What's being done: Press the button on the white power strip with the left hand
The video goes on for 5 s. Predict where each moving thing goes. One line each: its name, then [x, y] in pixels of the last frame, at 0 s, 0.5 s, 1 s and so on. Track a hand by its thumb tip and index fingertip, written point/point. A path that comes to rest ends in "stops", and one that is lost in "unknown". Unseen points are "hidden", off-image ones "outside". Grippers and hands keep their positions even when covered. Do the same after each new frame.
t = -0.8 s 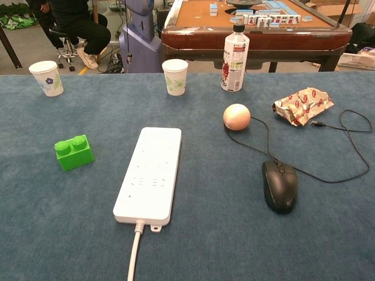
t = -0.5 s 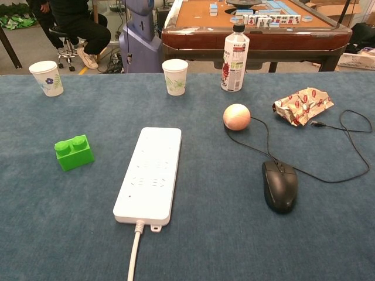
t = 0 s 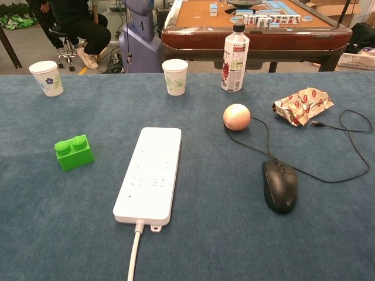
five-fingered robot hand: outside [50, 131]/[104, 104] [77, 164]/[122, 146] [98, 193]/[137, 181] [100, 200]/[136, 190] [104, 204]/[140, 194] [107, 206]/[143, 197] [108, 207]/[144, 197] [97, 195]/[135, 182] [55, 157]/[95, 138] [8, 133]/[27, 105]

